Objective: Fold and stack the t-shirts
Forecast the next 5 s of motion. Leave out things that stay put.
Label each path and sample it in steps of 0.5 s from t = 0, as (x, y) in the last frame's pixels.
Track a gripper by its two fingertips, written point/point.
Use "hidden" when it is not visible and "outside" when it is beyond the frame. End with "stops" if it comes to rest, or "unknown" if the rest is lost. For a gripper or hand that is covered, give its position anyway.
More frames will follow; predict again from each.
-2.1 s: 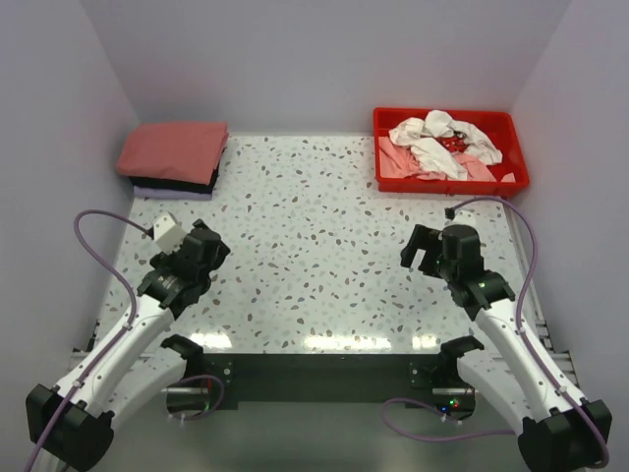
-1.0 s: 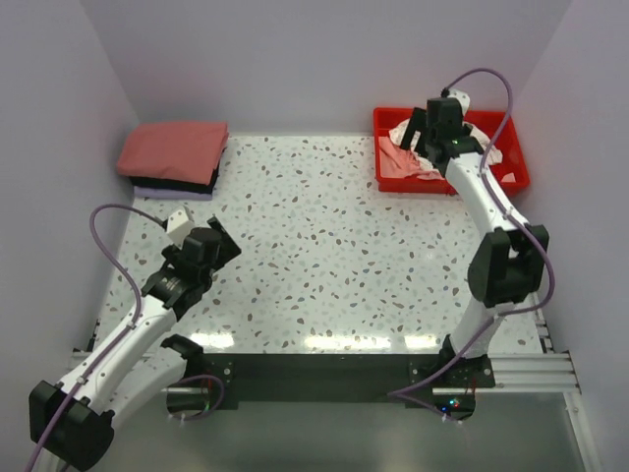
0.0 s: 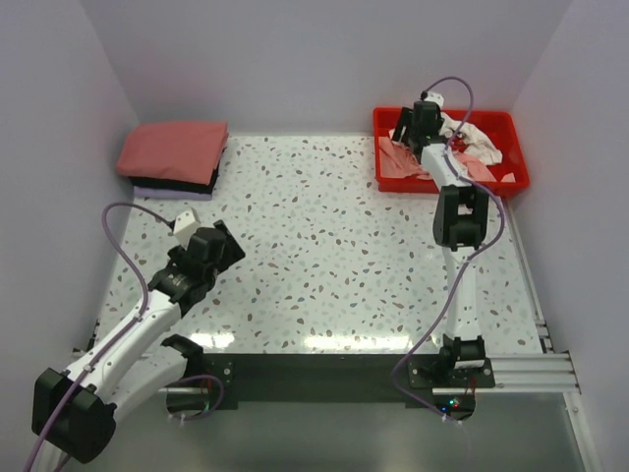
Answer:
white t-shirt with red Coca-Cola print: (444, 144) (444, 144) (438, 131) (425, 113) (350, 121) (283, 172) (317, 248) (336, 262) stops
robot's left gripper: (206, 262)/(236, 245) (206, 264)/(237, 247) (209, 265)/(239, 248) (211, 264)/(240, 247) (212, 264)/(240, 247) (202, 270)/(228, 249) (206, 278)/(234, 258) (222, 282)/(249, 264) (234, 277)/(252, 265) (251, 263)/(251, 263) (241, 260)/(241, 260)
robot's right gripper: (400, 133)/(422, 139) (413, 134)/(415, 135) (420, 108)/(423, 109) (417, 66)/(420, 67) (356, 29)/(360, 30) (286, 86)/(289, 86) (399, 220)/(405, 223) (413, 235)/(447, 246) (374, 236)/(404, 231) (328, 239)/(346, 217) (325, 249)/(331, 239)

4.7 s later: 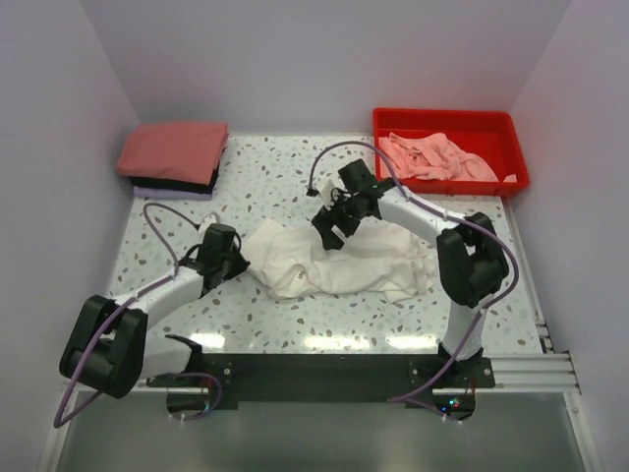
white t-shirt with red Coca-Cola print: (336, 262) (334, 262) (329, 246) (305, 212) (296, 237) (287, 262) (282, 258) (283, 254) (284, 254) (292, 252) (299, 239)
robot's left gripper: (245, 263)/(245, 263) (237, 258)/(237, 258) (218, 237)/(218, 237) (148, 176)/(148, 176) (65, 168)/(65, 168) (173, 133)/(173, 133) (170, 207)/(198, 185) (221, 241)/(251, 227) (229, 273)/(259, 262) (254, 234)/(284, 225) (284, 197)/(312, 193)
robot's right gripper: (325, 247)/(338, 227) (325, 237)/(325, 237) (341, 194)/(341, 194) (381, 155)/(381, 154) (453, 165)/(453, 164) (359, 167)/(368, 164) (330, 221)/(361, 216) (329, 223)/(358, 218) (328, 235)/(356, 229) (337, 254)/(365, 250) (339, 262)/(367, 259)

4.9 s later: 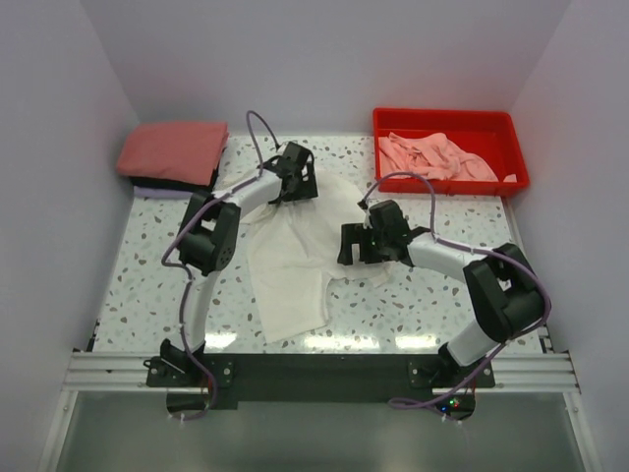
white t-shirt with red Coca-Cola print: (298, 241) (304, 227) (305, 226) (305, 226) (305, 226) (309, 218) (311, 213) (312, 212) (312, 212) (310, 210) (297, 192)
robot's left gripper: (281, 201)/(310, 197) (279, 197)/(309, 195) (244, 290)/(277, 282) (246, 331)/(269, 324) (259, 323)/(260, 323) (279, 286)/(279, 286) (277, 250)/(277, 250) (271, 252)/(271, 252) (268, 251)/(268, 251) (253, 240)/(253, 240) (221, 177)/(221, 177)
robot's right gripper: (339, 261)/(366, 258) (347, 254)/(377, 250) (359, 254)/(390, 252) (362, 260)/(394, 258) (364, 263)/(396, 261) (375, 284)/(408, 287) (372, 285)/(389, 289) (369, 284)/(380, 289) (372, 284)/(373, 285) (400, 279)/(401, 279) (422, 210)/(422, 210)

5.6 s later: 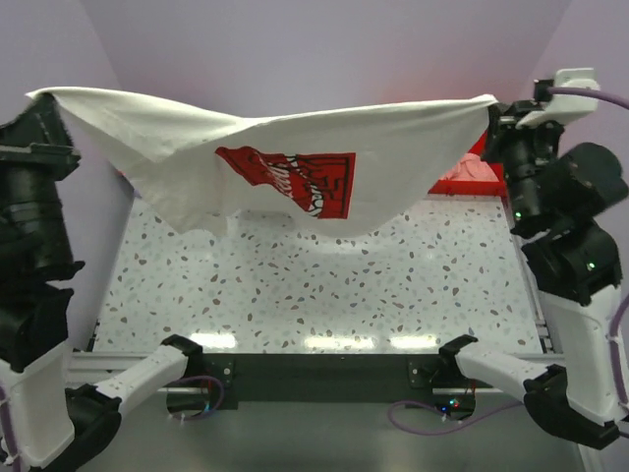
white t-shirt with red Coca-Cola print: (275, 162) (287, 232) (304, 288) (311, 306) (313, 304) (313, 294) (313, 292) (313, 296) (313, 304) (313, 310) (313, 312)
robot's left gripper: (44, 90)/(44, 90) outside (173, 85)/(173, 85) (243, 190)/(243, 190) (244, 173)/(244, 173) (249, 151)/(249, 151) (242, 170)/(242, 170) (230, 200)/(230, 199) (228, 229)/(228, 229) (217, 247)/(217, 247) (217, 266)/(217, 266)
robot's right gripper: (498, 101)/(499, 101) (600, 129)/(601, 128) (457, 136)/(458, 136) (415, 214)/(416, 214) (417, 202)/(417, 202) (423, 194)/(424, 194) (422, 197)/(422, 197) (428, 206)/(428, 206) (433, 218)/(433, 218) (435, 228)/(436, 228) (437, 245)/(446, 245)

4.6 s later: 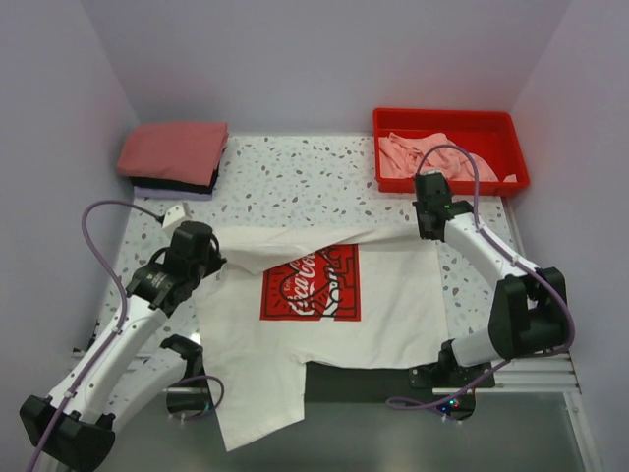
robot's left gripper: (217, 254)/(217, 254) (218, 266)/(219, 266) (227, 255)/(227, 255) (235, 228)/(235, 228) (234, 230)/(234, 230) (236, 237)/(236, 237) (233, 238)/(233, 238) (231, 238)/(231, 238) (223, 271)/(223, 271) (220, 297)/(220, 297) (204, 308)/(228, 293)
robot's right gripper: (435, 231)/(436, 231) (435, 247)/(453, 247) (396, 236)/(430, 236) (321, 271)/(348, 255) (250, 293)/(263, 275) (244, 280)/(255, 264) (252, 271)/(254, 268) (251, 269)/(251, 269) (266, 293)/(267, 293) (273, 303)/(273, 302) (276, 329)/(286, 301)

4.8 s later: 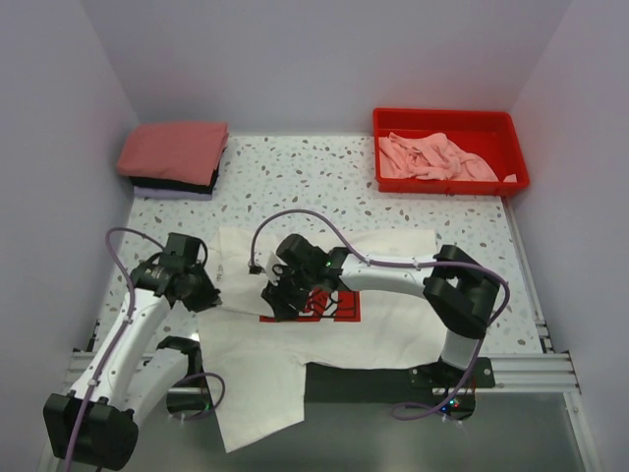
white t-shirt with red Coca-Cola print: (313, 313) (313, 313) (313, 313) (311, 310) (310, 296) (310, 281) stops
robot's left gripper: (216, 304)/(220, 301) (202, 300)/(233, 281) (229, 258)/(255, 241) (233, 249)/(259, 233) (232, 234)/(256, 217) (236, 213)/(261, 198) (224, 210)/(251, 194) (209, 267)/(235, 247) (207, 281)/(233, 260) stops
robot's right gripper: (276, 321)/(282, 304) (282, 308)/(298, 278) (343, 247)/(373, 240) (380, 241)/(409, 245) (384, 230)/(412, 235) (384, 218)/(412, 222) (317, 232)/(344, 219) (265, 279)/(276, 263) (269, 271)/(274, 263) (274, 266)/(274, 265) (278, 266)/(278, 266)

